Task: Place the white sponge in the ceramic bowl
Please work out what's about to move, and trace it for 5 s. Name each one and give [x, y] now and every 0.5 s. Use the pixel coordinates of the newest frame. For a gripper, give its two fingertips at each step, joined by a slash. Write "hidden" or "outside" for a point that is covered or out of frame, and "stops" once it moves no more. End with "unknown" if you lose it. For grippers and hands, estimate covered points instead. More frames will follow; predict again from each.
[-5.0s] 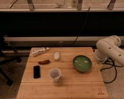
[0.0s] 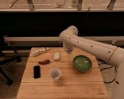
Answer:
robot's right gripper: [70, 61]/[65, 50] [69, 61]/[64, 50] [68, 61]/[63, 51] [68, 61]/[62, 51] [67, 61]/[62, 51] [66, 61]/[61, 51] [65, 62]/[60, 52] [64, 62]/[58, 53] [63, 62]/[57, 53] [62, 62]/[56, 54] [61, 63]/[55, 54]

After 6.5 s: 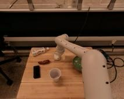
white sponge: [57, 56] [58, 55] [60, 54] [61, 53] [62, 53] [64, 52] [65, 51] [66, 50] [69, 51] [71, 51] [74, 52]
robot's right gripper: [63, 61]/[55, 54] [62, 59]/[53, 53] [61, 59]/[52, 55] [58, 58]/[55, 57] [58, 56]/[57, 55] [61, 53]/[60, 53] [64, 51]/[63, 50] [67, 51]/[67, 51] [73, 53]/[72, 52] [77, 54]/[77, 54] [78, 54]/[77, 54]

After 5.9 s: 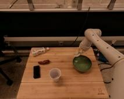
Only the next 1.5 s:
white sponge: [78, 54] [78, 54] [79, 54] [80, 55]
robot's right gripper: [79, 55]/[79, 54] [80, 55]/[79, 54] [82, 56]/[79, 54] [86, 59]/[77, 52]

